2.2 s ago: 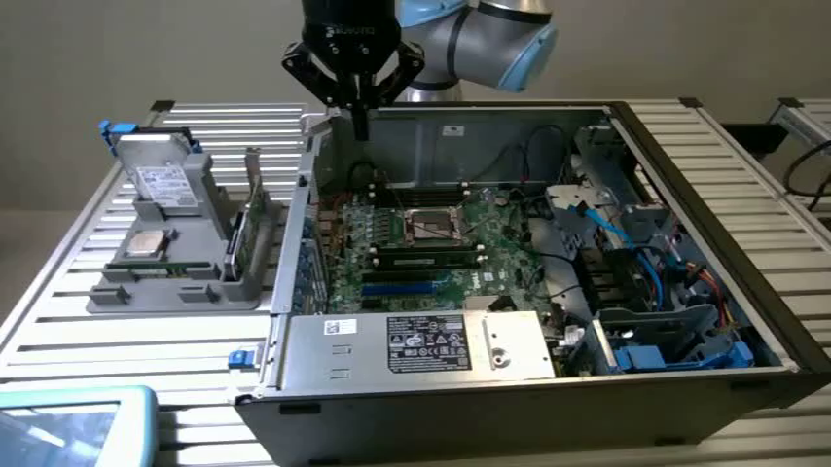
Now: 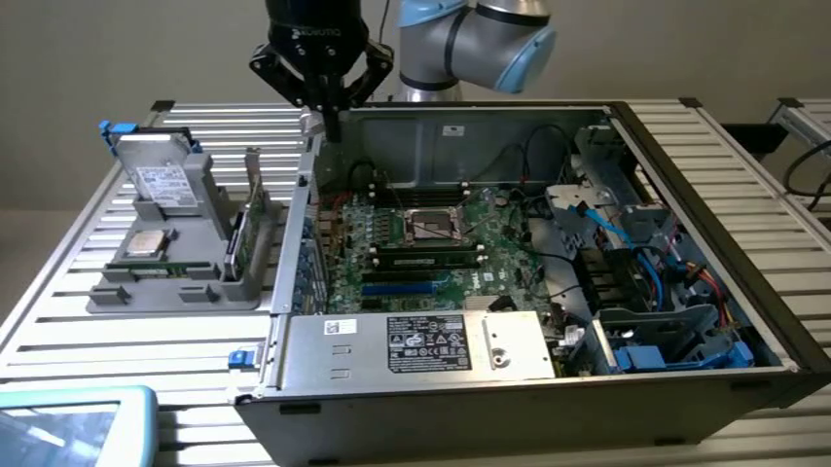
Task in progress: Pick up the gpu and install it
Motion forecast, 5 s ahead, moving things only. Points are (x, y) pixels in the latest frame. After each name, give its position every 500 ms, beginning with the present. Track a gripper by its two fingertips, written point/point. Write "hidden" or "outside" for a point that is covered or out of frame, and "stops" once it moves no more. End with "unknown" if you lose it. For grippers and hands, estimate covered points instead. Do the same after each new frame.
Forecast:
gripper: (335, 135)/(334, 135) (313, 136)/(312, 136) (291, 137)/(291, 137) (272, 138)/(271, 138) (250, 139)/(249, 139) (230, 140)/(230, 140) (224, 137)/(223, 137) (211, 137)/(210, 137) stops

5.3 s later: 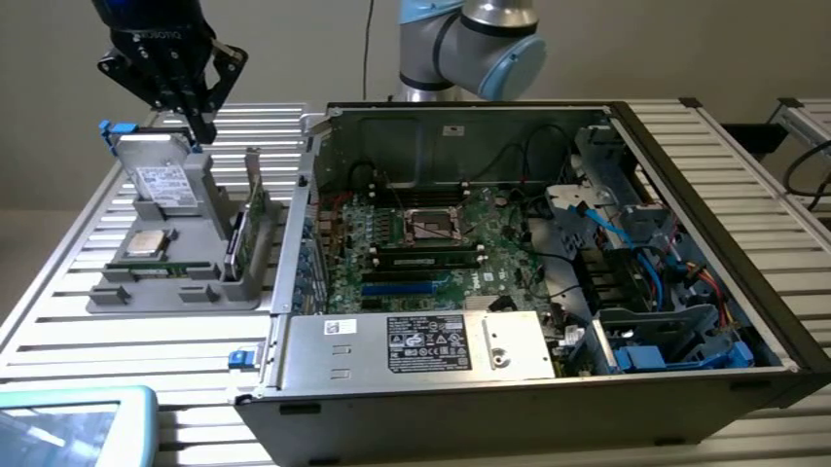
gripper: (207, 137)/(206, 137) (216, 137)/(197, 137) (222, 141)/(190, 141) (222, 146)/(191, 145) (224, 149)/(194, 148) (225, 156)/(195, 155) (227, 165)/(197, 164) (231, 171)/(198, 170) (237, 177)/(201, 176) (239, 183)/(204, 182) (241, 189)/(205, 188)

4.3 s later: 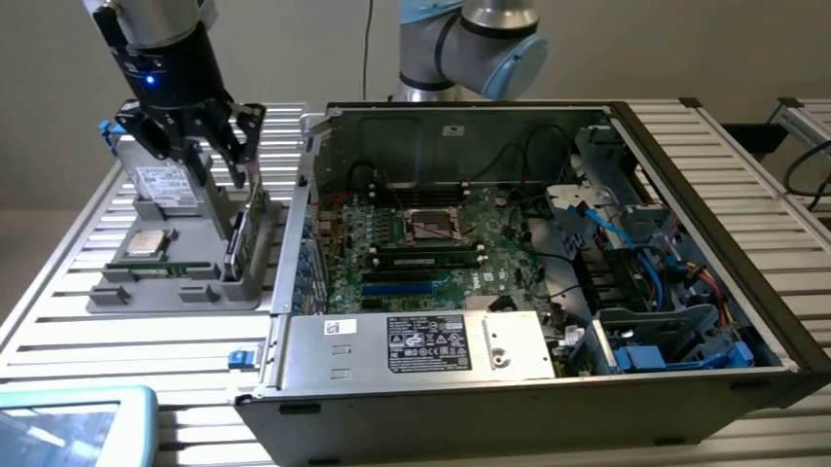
gripper: (238, 181)/(203, 180) (240, 187)/(205, 186) (241, 192)/(206, 191) (240, 198)/(205, 197) (242, 203)/(208, 202) (247, 209)/(213, 207) (251, 213)/(217, 212) (251, 217)/(219, 215) (252, 219)/(219, 218) (253, 224)/(221, 223) (254, 227)/(222, 225)

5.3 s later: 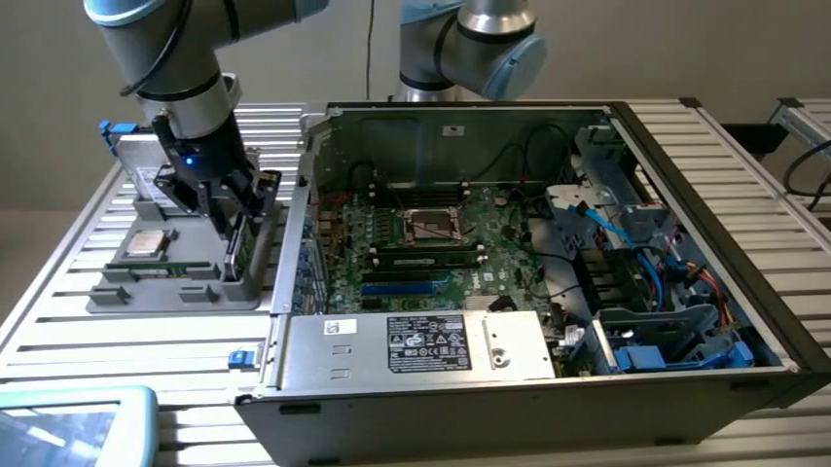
graphics card with metal bracket: (245, 227) (245, 227) (245, 227) (245, 227) (245, 227) (245, 227) (243, 228) (243, 228) (241, 225) (235, 216) (229, 204)
gripper: (254, 228)/(223, 226) (255, 230)/(224, 228) (254, 232)/(224, 230) (255, 232)/(224, 230) (256, 233)/(225, 231) (256, 234)/(226, 232) (248, 234)/(234, 233) (247, 234)/(234, 233) (246, 230)/(232, 229) (241, 219)/(227, 218) (235, 206)/(221, 205)

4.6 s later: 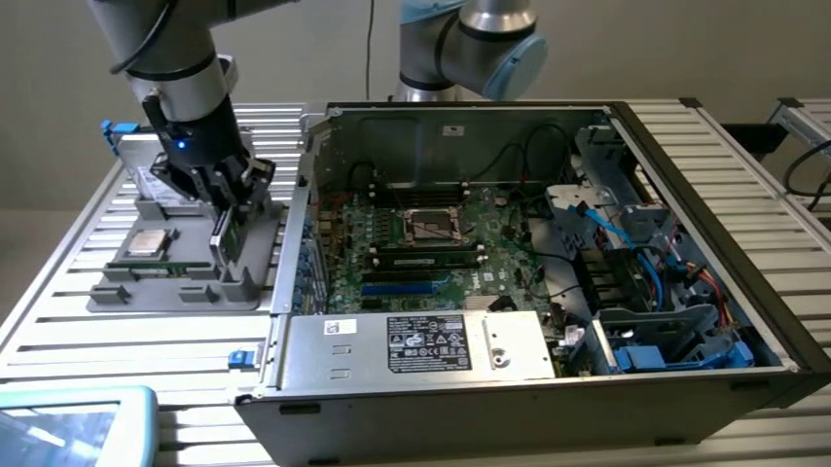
graphics card with metal bracket: (234, 214) (228, 202) (223, 190) (218, 177) (214, 163) (221, 147) (230, 131) (245, 113) (264, 94) (285, 89) (307, 87)
gripper: (240, 216)/(226, 215) (234, 204)/(220, 203) (229, 190)/(215, 189) (224, 175)/(209, 174) (221, 160)/(205, 158) (227, 142)/(211, 141) (238, 124)/(221, 123) (253, 106)/(235, 104) (271, 87)/(253, 85) (294, 82)/(275, 81) (317, 82)/(299, 80)

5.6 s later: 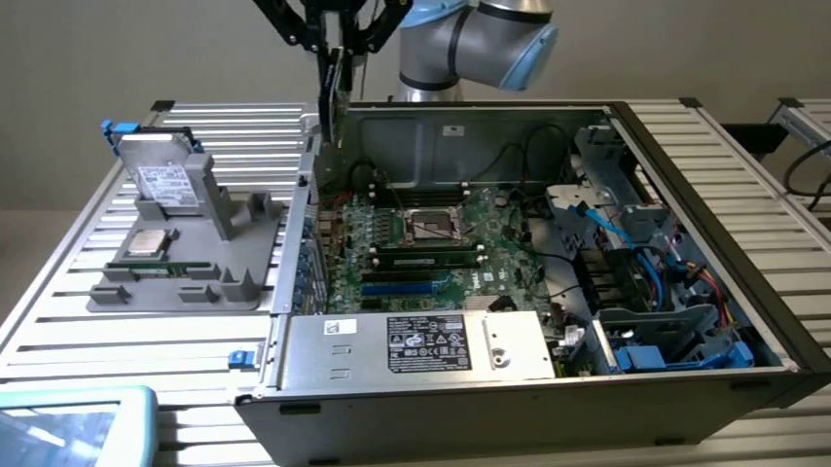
graphics card with metal bracket: (336, 88) (360, 90) (384, 93) (408, 99) (430, 103) (448, 107) (457, 109) (466, 110) (474, 112) stops
gripper: (345, 82)/(327, 81) (369, 83)/(351, 81) (392, 86)/(374, 85) (413, 93)/(396, 91) (436, 98)/(419, 97) (456, 103)/(439, 101) (470, 105)/(453, 104) stops

